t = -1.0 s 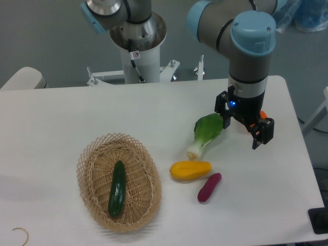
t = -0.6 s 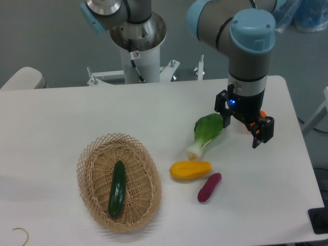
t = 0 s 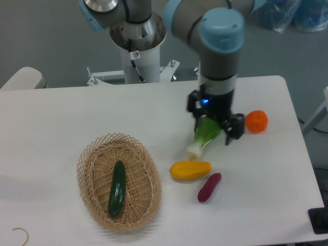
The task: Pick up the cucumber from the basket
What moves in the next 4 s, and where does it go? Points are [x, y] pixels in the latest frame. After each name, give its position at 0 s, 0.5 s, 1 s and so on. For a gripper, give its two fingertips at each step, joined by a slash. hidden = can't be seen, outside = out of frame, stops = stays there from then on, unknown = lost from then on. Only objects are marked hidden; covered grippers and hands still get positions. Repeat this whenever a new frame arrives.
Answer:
dark green cucumber: [117, 189] [117, 189] [117, 189] [117, 189] [117, 189] [126, 188] [141, 188] [162, 185] [218, 162]
gripper: [228, 142]/[200, 126] [174, 155]/[145, 146] [140, 180]/[111, 174] [132, 187]/[105, 180] [134, 188]/[108, 182] [128, 189]/[115, 186] [126, 190]/[119, 188] [168, 182]/[160, 179] [228, 158]/[221, 155]

